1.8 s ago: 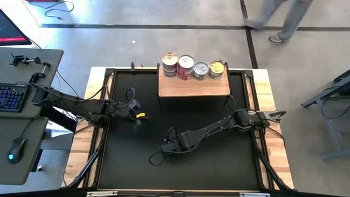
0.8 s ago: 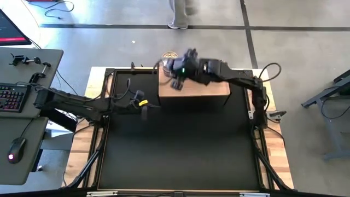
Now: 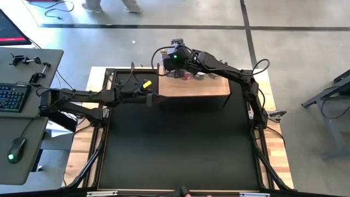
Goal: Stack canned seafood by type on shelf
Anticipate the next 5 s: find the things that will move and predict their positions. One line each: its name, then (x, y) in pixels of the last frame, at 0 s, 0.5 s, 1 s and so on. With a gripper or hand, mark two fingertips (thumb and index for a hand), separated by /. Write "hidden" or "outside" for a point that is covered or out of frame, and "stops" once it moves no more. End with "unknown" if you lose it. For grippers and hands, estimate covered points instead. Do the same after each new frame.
left gripper: (167, 98)/(167, 97) (164, 78)/(163, 76) (165, 72)/(164, 70) (168, 70)/(167, 68) (170, 68)/(170, 66) (166, 70)/(165, 68) (161, 71)/(160, 69) (157, 81)/(156, 80) (155, 95)/(155, 94) (160, 101)/(160, 100) (152, 105)/(152, 104)
right gripper: (165, 64)/(171, 53) (166, 64)/(172, 52) (166, 64)/(172, 52) (166, 64)/(172, 52) (166, 64)/(173, 51) (164, 66)/(175, 53) (163, 67)/(177, 56) (169, 78)/(184, 66) (185, 99)/(198, 85) (214, 124)/(223, 106) (211, 122)/(217, 111)

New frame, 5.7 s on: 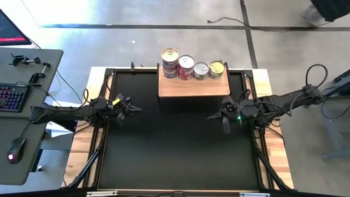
left gripper: (142, 111)/(142, 109) (142, 111)/(142, 109) (142, 111)/(142, 109) (142, 111)/(142, 109) (142, 111)/(142, 109) (141, 111)/(141, 109) (137, 111)/(137, 110) (133, 115)/(133, 114) (135, 117)/(135, 116) stops
right gripper: (207, 119)/(207, 118) (216, 127)/(217, 126) (225, 126)/(225, 125) (223, 124)/(223, 123) (221, 122)/(221, 121) stops

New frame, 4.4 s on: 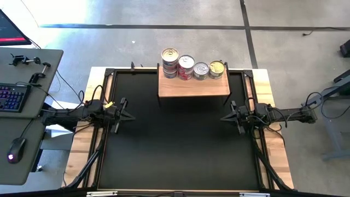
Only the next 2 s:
human hand: outside outside (2, 155)/(10, 146) (4, 153)/(12, 139) (3, 154)/(12, 140)

